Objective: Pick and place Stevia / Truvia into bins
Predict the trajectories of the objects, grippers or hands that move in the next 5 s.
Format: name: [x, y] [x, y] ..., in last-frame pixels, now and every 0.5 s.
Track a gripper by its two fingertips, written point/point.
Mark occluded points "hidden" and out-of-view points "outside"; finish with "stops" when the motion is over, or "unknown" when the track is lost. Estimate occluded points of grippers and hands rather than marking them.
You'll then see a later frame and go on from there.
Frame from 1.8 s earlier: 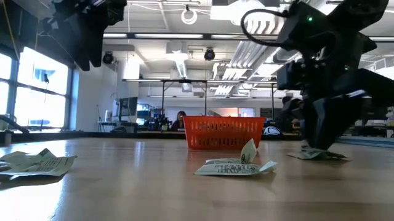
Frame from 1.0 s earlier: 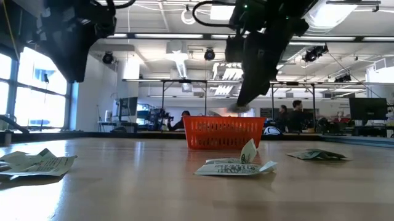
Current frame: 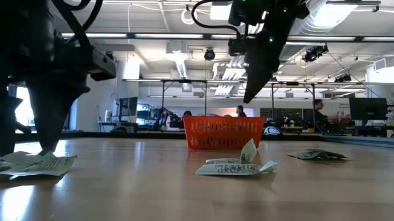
green sweetener packet: [22, 158] [43, 150] [187, 98] [196, 111] [199, 113] [199, 113] hidden hidden hidden hidden hidden
green sweetener packet: [316, 154] [316, 154] [316, 154] [316, 154] [316, 154] [316, 154] [316, 154] [316, 154] [316, 154] [318, 154] [300, 136]
robot's left gripper: outside/[38, 161] [46, 154]/[48, 154] [190, 97]/[190, 97] [198, 110]/[209, 103] [178, 87]/[191, 71] [108, 50]/[120, 36] [92, 57]/[105, 43] [93, 57]/[105, 43] [90, 59]/[102, 46] [85, 61]/[97, 48] [85, 61]/[97, 48]
robot's right gripper: [246, 102]/[247, 100] [244, 102]/[247, 99] [265, 74]/[269, 72] [276, 76]/[278, 75] [279, 95]/[270, 96] [313, 121]/[297, 120] [327, 122]/[307, 124] [336, 140]/[306, 141] [347, 148]/[313, 145] [336, 160]/[317, 156] [345, 159]/[342, 159]

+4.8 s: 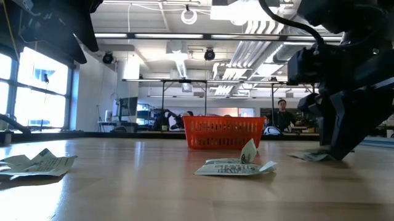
green sweetener packet: [321, 153] [269, 110] [232, 86] [244, 110] [247, 113] hidden hidden hidden hidden hidden hidden
robot's left gripper: [85, 61]/[97, 48] [86, 61]/[97, 48] [86, 60]/[97, 47] [87, 60]/[98, 47] [88, 60]/[99, 47] [91, 59]/[102, 47] [94, 58]/[105, 47] [95, 58]/[106, 46] stops
robot's right gripper: [334, 159]/[325, 158] [306, 119]/[306, 119] [233, 93]/[233, 93] [226, 105]/[228, 108] [215, 99]/[218, 102] [208, 115]/[212, 117] [200, 104]/[203, 107] [227, 106]/[225, 108] [296, 108]/[289, 110] [362, 115]/[338, 120] [342, 148]/[307, 144]

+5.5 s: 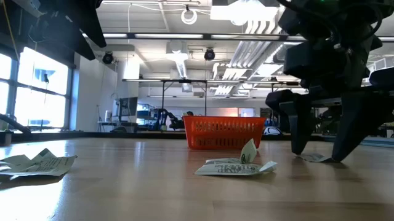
green sweetener packet: [316, 158] [320, 159] [293, 126] [265, 94] hidden hidden hidden hidden hidden hidden hidden
green sweetener packet: [15, 163] [15, 163] [15, 163] [15, 163] [15, 163] [15, 163] [15, 163] [15, 163] [16, 163] [35, 155] [71, 151]
robot's left gripper: [94, 57]/[105, 43] [94, 57]/[105, 43] [93, 58]/[103, 45] [92, 58]/[102, 45] [92, 58]/[102, 45] [85, 59]/[94, 46] [49, 102]/[68, 87] outside outside [10, 154]/[37, 157] [87, 139]/[98, 141]
robot's right gripper: [333, 160]/[296, 154] [341, 174]/[314, 172] [329, 168]/[328, 168] [262, 95]/[262, 95] [226, 114]/[226, 115] [222, 107]/[225, 108] [270, 116]/[269, 115] [302, 128]/[297, 124] [304, 130]/[300, 125] [303, 129]/[300, 124] [307, 130]/[306, 125]

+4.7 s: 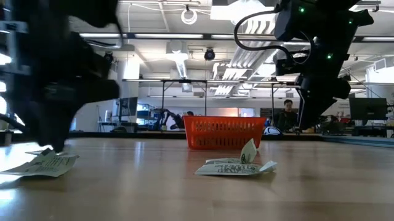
green sweetener packet: [48, 151] [86, 152] [84, 152] [106, 143] [165, 121] [213, 90] [200, 117] [200, 115] hidden hidden hidden
robot's left gripper: [40, 144]/[56, 150] [99, 127]/[111, 129] [89, 144]/[106, 150] [97, 154]/[101, 157] [164, 120]/[164, 120] [219, 89]/[220, 89] [203, 116]/[205, 117] [202, 109]/[207, 109] [162, 82]/[173, 81] [58, 88]/[82, 86] [33, 124]/[90, 116]
robot's right gripper: [302, 128]/[300, 123] [308, 130]/[306, 125] [307, 131]/[306, 126] [307, 131]/[307, 127] [303, 119]/[308, 115] [322, 110]/[327, 106] [319, 110]/[324, 106] [317, 110]/[321, 106] [316, 110]/[319, 106] [312, 110]/[313, 109] [296, 104]/[296, 104]

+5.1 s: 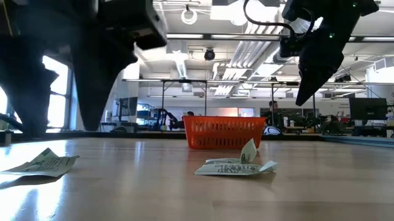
green sweetener packet: [44, 165] [41, 165] [36, 161] [146, 105] [200, 104] hidden hidden hidden hidden hidden hidden
green sweetener packet: [236, 155] [236, 155] [236, 155] [236, 155] [236, 155] [236, 155] [236, 155] [236, 155] [236, 155] [230, 150] [223, 123]
robot's left gripper: [31, 133]/[88, 125] [17, 168]/[60, 164] [42, 171]/[47, 171] [145, 107]/[145, 107] [208, 101]/[210, 100] [194, 114]/[205, 112] [136, 73]/[143, 71] [73, 79]/[76, 76] [67, 81]/[67, 78] stops
robot's right gripper: [298, 105]/[298, 105] [297, 105]/[298, 104] [294, 105]/[296, 104] [292, 81]/[296, 80] [308, 87]/[312, 87] [296, 89]/[298, 93] [283, 104]/[272, 113] [255, 111]/[232, 118] [254, 162]/[232, 154] [252, 160]/[242, 156] [212, 94]/[212, 94]

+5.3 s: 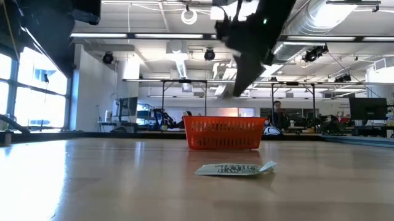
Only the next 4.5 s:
green sweetener packet: [226, 93] [232, 110] [235, 117] stops
green sweetener packet: [235, 169] [235, 169] [235, 169] [235, 169] [235, 169] [233, 164] [229, 142] [224, 98] [213, 108] [215, 116]
robot's left gripper: [71, 76]/[71, 73] [69, 73]/[68, 68] [122, 81]/[127, 68] [223, 84]/[236, 65] [240, 136]/[247, 133] [222, 170]/[215, 183] [222, 165]/[222, 166] [232, 80]/[232, 80] [208, 111]/[212, 110] [191, 79]/[194, 74]
robot's right gripper: [236, 92]/[236, 92] [231, 97]/[237, 100] [302, 71]/[299, 73] [389, 71]/[365, 76] [378, 69]/[356, 74] [366, 66]/[347, 71] [350, 70]/[337, 74] [339, 69]/[330, 72] [334, 68]/[326, 70] [314, 75]/[313, 75]

